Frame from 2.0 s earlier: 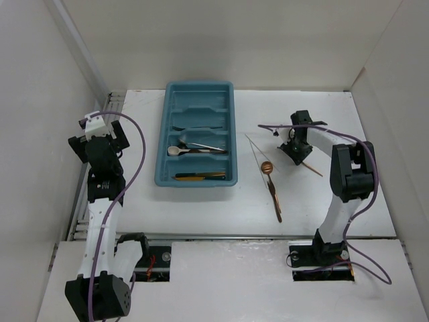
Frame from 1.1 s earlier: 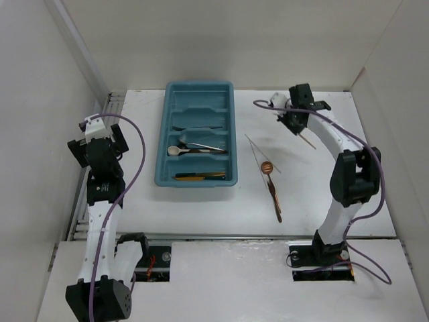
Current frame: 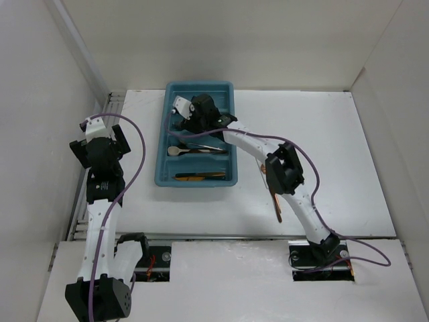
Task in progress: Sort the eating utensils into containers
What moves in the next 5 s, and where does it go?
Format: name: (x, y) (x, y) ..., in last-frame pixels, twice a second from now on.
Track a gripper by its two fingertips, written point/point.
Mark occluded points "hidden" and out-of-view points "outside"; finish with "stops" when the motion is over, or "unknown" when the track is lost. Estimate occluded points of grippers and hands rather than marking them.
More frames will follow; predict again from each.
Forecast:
dark brown fork: (274, 201) (274, 201) (274, 201) (276, 205) (276, 209) (277, 209) (276, 209) hidden hidden hidden (194, 127)
robot's left gripper: (88, 149)/(115, 138) (88, 149)/(116, 138) (93, 147)/(120, 137) (94, 147)/(121, 136) (94, 147)/(121, 136) (95, 149)/(122, 139) (94, 151)/(121, 140) (93, 151)/(120, 140) (94, 152)/(121, 141) (95, 156)/(121, 146) (95, 156)/(121, 145)
robot's right gripper: (195, 125)/(202, 110) (226, 105)/(245, 87) (272, 185)/(277, 184) (269, 198)/(272, 197) (268, 206)/(279, 204) (275, 214)/(280, 213) (275, 214)/(275, 214) (264, 182)/(264, 182) (226, 100)/(226, 100) (204, 108)/(204, 108) (197, 122)/(203, 112)

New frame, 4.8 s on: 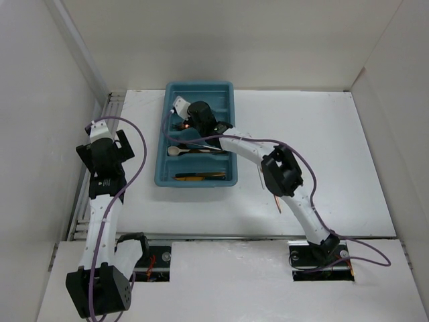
copper spoon: (271, 184) (271, 184) (271, 184) (271, 184) (270, 184) (272, 182) (272, 183) (272, 186) (273, 186) (278, 174) hidden
robot's right gripper: (200, 114)/(200, 114) (196, 116)/(207, 101) (254, 150)/(272, 141) (264, 184)/(278, 180) (269, 175)/(269, 175) (271, 174)/(271, 174) (268, 178)/(269, 177) (267, 190)/(275, 188) (276, 197)/(276, 197) (280, 184)/(280, 184) (228, 119)/(228, 119)

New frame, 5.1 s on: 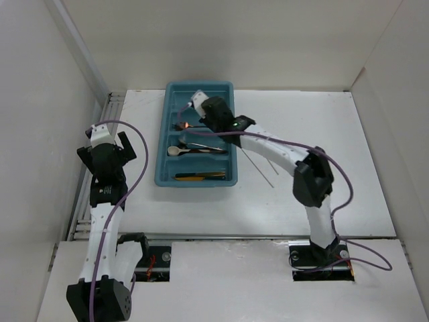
blue cutlery tray: (198, 134) (198, 134) (198, 134) (198, 134) (198, 134) (198, 134) (198, 134) (198, 134) (197, 134) (190, 134) (168, 132)
copper fork: (197, 127) (197, 127) (197, 127) (197, 127) (197, 127) (197, 127) (197, 127) (197, 127) (197, 127) (191, 126) (169, 124)
dark brown fork: (196, 127) hidden (196, 127) (196, 127) (196, 127) (196, 127) (196, 127) (196, 127) (196, 127) (191, 127) (170, 125)
copper spoon: hidden (193, 147) (192, 148) (192, 148) (192, 148) (192, 148) (192, 148) (192, 148) (191, 148) (185, 147) (166, 146)
white chopstick: (263, 153) (263, 153) (263, 153) (264, 150) (264, 132) (261, 113) hidden hidden hidden hidden (228, 127)
robot's left gripper: (97, 155)/(123, 145) (96, 157)/(123, 146) (99, 156)/(125, 147) (98, 155)/(125, 145) (123, 142)/(147, 142) (185, 129)/(199, 139) (179, 127)/(196, 137) (155, 135)/(174, 137) (152, 158)/(167, 158) (154, 157)/(158, 157) (135, 161)/(139, 160)
robot's right gripper: (219, 120)/(219, 120) (200, 143)/(208, 127) (260, 131)/(277, 123) (263, 152)/(263, 152) (266, 146)/(266, 146) (239, 110)/(239, 110) (254, 133)/(266, 130) (250, 171)/(263, 166) (254, 172)/(264, 168) (258, 170)/(264, 168) (260, 168)/(260, 168)

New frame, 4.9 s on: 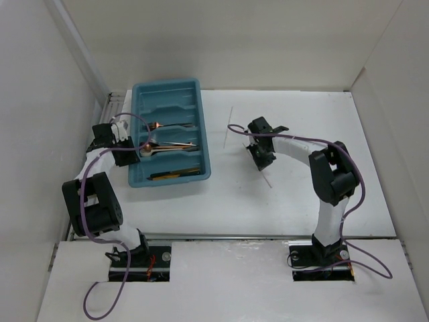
white chopstick: (257, 165) (253, 159) (250, 151) (248, 145) (237, 138) (213, 122) (200, 115) (198, 117) (195, 136) (194, 149) (194, 152)
robot's left gripper: (135, 161)/(139, 160) (134, 157)/(138, 157) (129, 149)/(140, 150) (133, 152)/(138, 152) (125, 153)/(142, 150) (162, 113)/(176, 121) (194, 119)/(203, 125) (194, 115)/(201, 117) (200, 118)/(201, 118) (194, 136)/(204, 142) (198, 144)/(204, 150)
robot's right gripper: (260, 168)/(260, 168) (255, 164)/(255, 164) (252, 157)/(252, 157) (249, 147)/(249, 147) (244, 147)/(244, 147) (211, 124)/(211, 124) (202, 125)/(202, 125) (202, 125)/(202, 125) (201, 128)/(201, 128) (211, 131)/(211, 131) (233, 116)/(234, 116)

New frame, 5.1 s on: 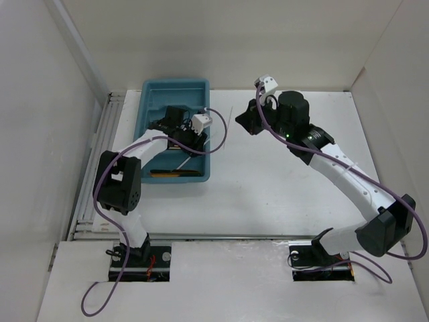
white chopstick: (194, 152) (192, 155) (180, 102) (186, 90) (187, 75) hidden (177, 104) stops
robot's left gripper: (197, 147)/(203, 153) (200, 151)/(201, 152) (191, 91)/(192, 92) (188, 89)/(189, 90) (188, 68)/(189, 69) (181, 71)/(195, 86) (207, 67)/(223, 79) (227, 123)/(241, 129) (229, 122)/(238, 126) (235, 127)/(236, 127) (241, 125)/(241, 126)
robot's right gripper: (236, 118)/(236, 117) (238, 120)/(238, 120) (245, 107)/(245, 107) (255, 103)/(255, 103) (255, 105)/(255, 105) (258, 109)/(260, 108) (260, 113)/(270, 108) (275, 119)/(290, 113) (279, 119)/(294, 113) (286, 118)/(302, 113) (287, 120)/(303, 114)

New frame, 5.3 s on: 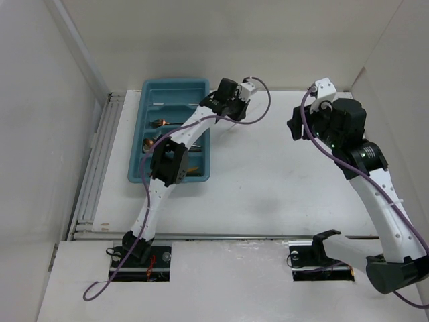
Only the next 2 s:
white chopstick: (241, 118) hidden (176, 99) (178, 100) (179, 103)
robot's left gripper: (244, 116)/(245, 117) (224, 73)/(225, 74) (183, 74)/(183, 75) (185, 84)/(186, 85) (170, 71)/(180, 83)
robot's right gripper: (288, 121)/(304, 115) (283, 117)/(298, 111) (271, 106)/(285, 101) (269, 104)/(283, 99) (269, 103)/(288, 96)

